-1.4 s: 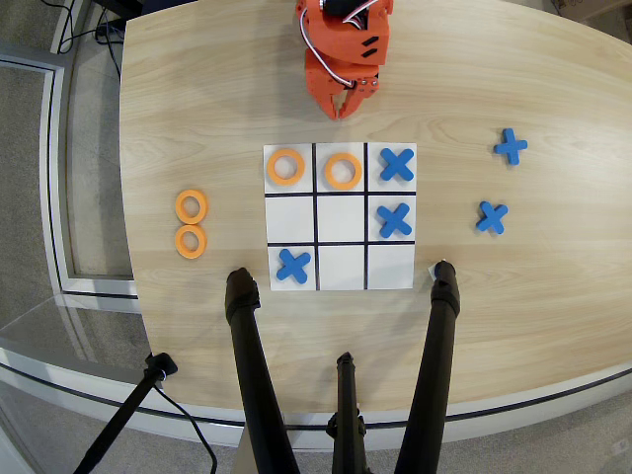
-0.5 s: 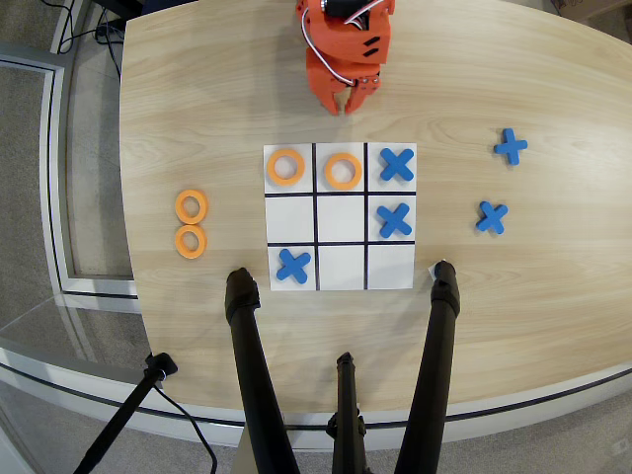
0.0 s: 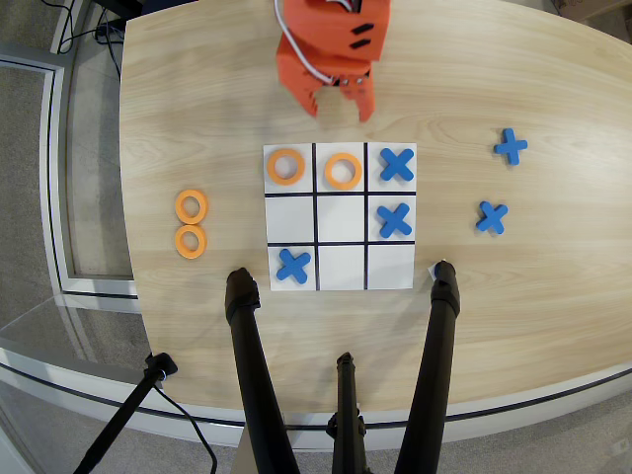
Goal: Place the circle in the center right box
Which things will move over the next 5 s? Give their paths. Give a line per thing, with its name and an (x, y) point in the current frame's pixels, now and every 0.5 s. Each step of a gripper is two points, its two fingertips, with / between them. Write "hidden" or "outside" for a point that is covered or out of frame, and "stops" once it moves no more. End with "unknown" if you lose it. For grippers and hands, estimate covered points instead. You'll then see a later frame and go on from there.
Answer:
gripper: (318, 116)/(348, 120) (264, 179)/(293, 191) (213, 220)/(238, 235) (192, 217)/(213, 233) (200, 210)/(220, 225) (200, 204)/(219, 219) (202, 203)/(221, 217) (205, 199)/(223, 213) (207, 197)/(224, 210) (214, 194)/(226, 203) (213, 194)/(216, 196)

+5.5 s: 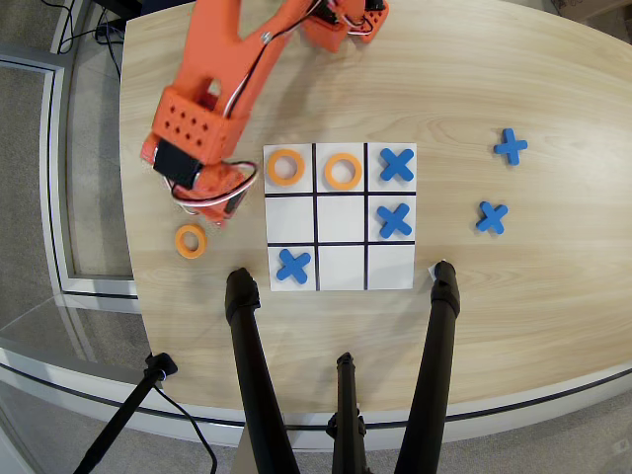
gripper: (220, 196)/(222, 198) (290, 225)/(293, 226) (290, 218)/(293, 219) (299, 221)/(301, 222) (302, 223)/(308, 226) (288, 240)/(302, 247) (283, 168)/(300, 174) (323, 135)/(338, 138) (289, 103)/(289, 103) (247, 51)/(247, 51) (246, 24)/(246, 24)

